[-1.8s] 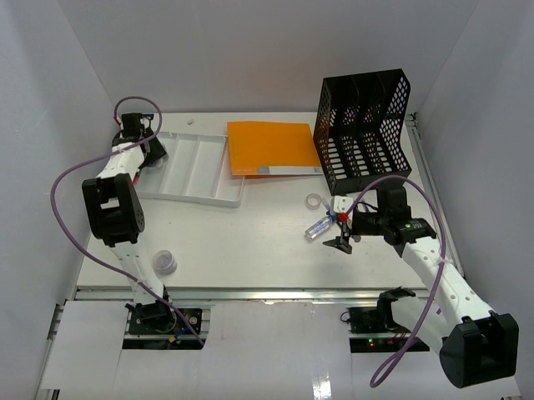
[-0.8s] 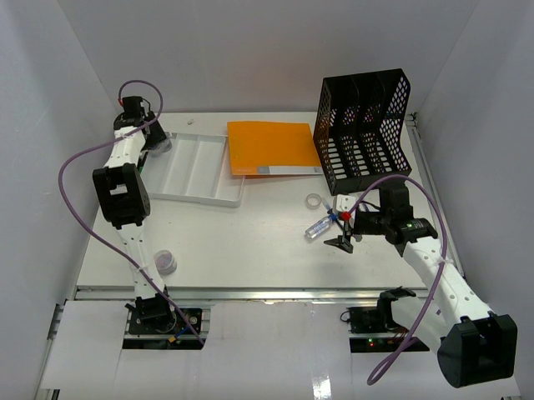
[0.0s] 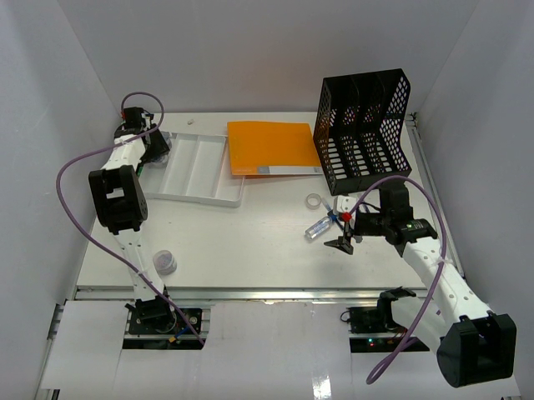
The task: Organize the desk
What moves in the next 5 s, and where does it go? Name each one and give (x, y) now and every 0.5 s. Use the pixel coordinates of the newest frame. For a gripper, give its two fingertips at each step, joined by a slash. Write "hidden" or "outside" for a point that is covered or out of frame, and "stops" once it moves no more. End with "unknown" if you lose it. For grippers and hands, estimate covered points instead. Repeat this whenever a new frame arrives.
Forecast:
clear jar of paper clips: (164, 262) (164, 262) (164, 262) (164, 262) (164, 262) (165, 261) (217, 225) (256, 218) (257, 215) (259, 212) (238, 185)
robot's left gripper: (151, 160)/(166, 152) (146, 158)/(168, 147) (153, 181)/(173, 164) (116, 197)/(138, 176) (113, 208)/(135, 186) (118, 213)/(139, 191) (135, 201)/(157, 184) (216, 219)/(227, 209) (250, 222)/(257, 212) (257, 222)/(261, 212) (256, 217)/(262, 208)
robot's right gripper: (323, 242)/(327, 214) (324, 243)/(327, 215) (290, 255)/(284, 227) (203, 268)/(198, 243) (170, 273)/(167, 247) (164, 272)/(163, 251) (194, 253)/(193, 235) (257, 236)/(254, 216) (257, 233)/(255, 213) (253, 223)/(255, 203) (259, 227)/(260, 198)

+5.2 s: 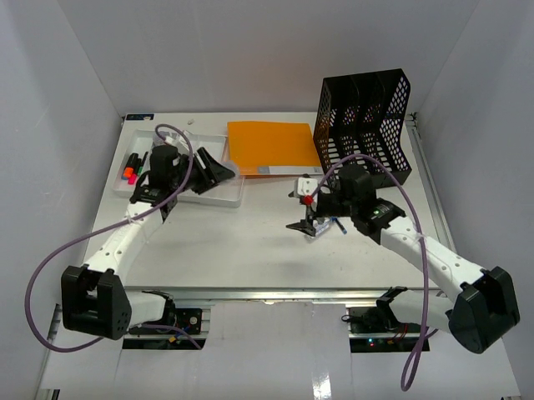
clear jar of paper clips: (227, 172) hidden hidden (152, 178) (151, 179) hidden (151, 179) stops
clear bottle with blue cap: (321, 226) (321, 226) (321, 226) (321, 226) (321, 226) (321, 226) (321, 226) (318, 222) (305, 211) (290, 202) (292, 201)
robot's left gripper: (222, 180)/(233, 174) (160, 182)/(177, 178) (135, 181)/(152, 177) (139, 178)/(160, 173) (140, 161)/(165, 152) (202, 206)/(217, 202) (203, 204)/(219, 206) (205, 201)/(220, 207) (239, 213)/(248, 222) (270, 214)/(283, 222) (288, 196)/(305, 201)
robot's right gripper: (285, 225)/(288, 196) (310, 225)/(314, 197) (312, 226)/(316, 198) (314, 225)/(318, 197) (316, 229)/(319, 202) (326, 254)/(318, 225) (324, 240)/(313, 219) (318, 230)/(314, 222) (293, 211)/(292, 202) (278, 206)/(279, 201) (281, 194)/(284, 193)

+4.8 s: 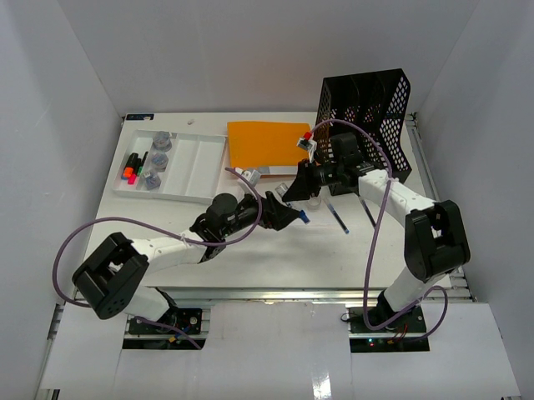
clear bottle with blue cap: (292, 203) (293, 199) (293, 197) (245, 179) (197, 163) (179, 160) (184, 162) stops
blue pen: (336, 216) (336, 216) (336, 216) (336, 216) (336, 216) (336, 216) (336, 216) (336, 216) (336, 215) (336, 211) (329, 207)
robot's left gripper: (283, 205)/(299, 211) (289, 194)/(303, 197) (295, 193)/(303, 194) (267, 190)/(275, 190) (185, 160)/(195, 157) (173, 160)/(184, 159) (174, 152)/(194, 149) (201, 184)/(219, 183) (208, 184)/(224, 187) (218, 193)/(228, 195) (257, 212)/(264, 211)
robot's right gripper: (281, 199)/(284, 197) (282, 191)/(285, 189) (284, 186)/(287, 184) (308, 181)/(316, 173) (321, 204)/(331, 184) (326, 206)/(335, 185) (328, 213)/(338, 192) (343, 216)/(358, 202) (338, 223)/(349, 215) (342, 219)/(343, 218) (332, 210)/(334, 208)

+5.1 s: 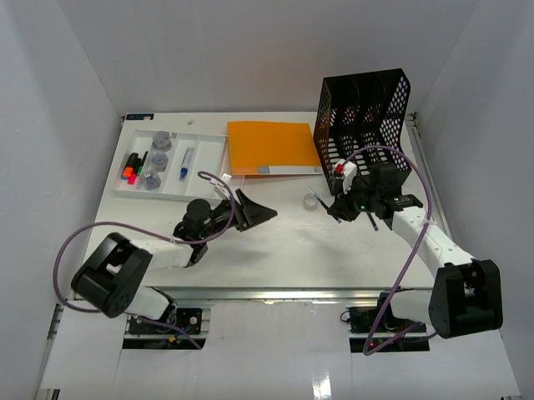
blue pen: (325, 205) (314, 206) (311, 208) (308, 210) (265, 192) (222, 174) (200, 163) stops
dark pen: (368, 212) (368, 212) (368, 212) (368, 212) (368, 212) (368, 212) (368, 212) (368, 212) (367, 212) (356, 213) (345, 214)
robot's left gripper: (269, 216)/(277, 212) (307, 206)/(315, 202) (320, 202)/(322, 201) (316, 206)/(318, 205) (236, 167)/(239, 167) (200, 155)/(202, 154) (193, 155)/(210, 155) (194, 155)/(218, 153) (220, 207)/(232, 203) (235, 219)/(242, 215) (275, 222)/(285, 219)
robot's right gripper: (328, 211)/(329, 210) (318, 212)/(318, 211) (316, 211)/(316, 210) (312, 221)/(322, 204) (327, 215)/(338, 196) (340, 209)/(356, 193) (356, 208)/(377, 196) (367, 218)/(387, 208) (368, 225)/(380, 220) (372, 221)/(373, 221) (357, 223)/(358, 223)

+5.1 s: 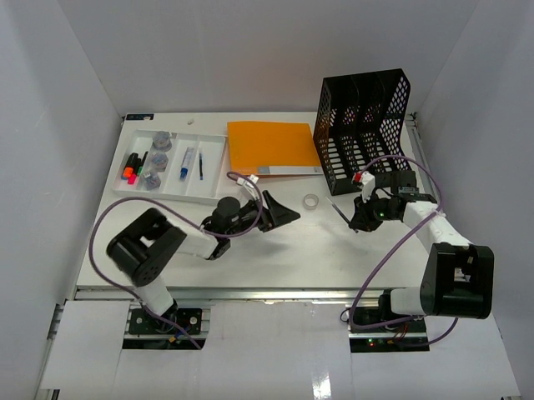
dark pen: (342, 214) (324, 220) (322, 220) (307, 215) (236, 181) (202, 172) (203, 176) stops
robot's left gripper: (291, 219)/(300, 215) (323, 216)/(330, 212) (332, 215)/(333, 214) (323, 217)/(325, 216) (238, 166)/(240, 166) (201, 166)/(204, 166) (191, 162)/(214, 161) (189, 182)/(212, 182) (179, 184)/(204, 186) stops
robot's right gripper: (349, 225)/(350, 224) (332, 229)/(333, 229) (330, 230)/(330, 229) (326, 233)/(337, 217) (329, 230)/(341, 212) (330, 231)/(342, 212) (328, 236)/(339, 216) (307, 222)/(320, 203) (300, 201)/(319, 185) (308, 201)/(320, 188) (313, 200)/(314, 199)

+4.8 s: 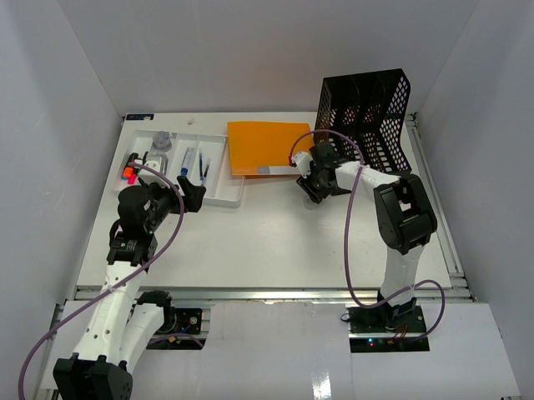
clear tape roll: (310, 202) (301, 206) (261, 195) (229, 186) hidden (226, 174) stops
orange folder: (274, 148) (274, 148) (274, 148) (274, 148) (274, 148) (273, 147) (273, 147) (273, 148) (273, 148) (276, 148) (274, 133)
robot's left gripper: (178, 185)/(204, 187) (179, 186)/(204, 188) (173, 185)/(200, 186) (163, 184)/(191, 183) stops
robot's right gripper: (313, 201)/(319, 194) (308, 204)/(309, 203) (259, 179)/(260, 178) (231, 182)/(231, 181) (227, 186)/(234, 171) (246, 185)/(250, 160) (259, 182)/(262, 159) (261, 177)/(264, 157) (264, 171)/(265, 166) (268, 158)/(270, 155) (281, 136)/(284, 133)

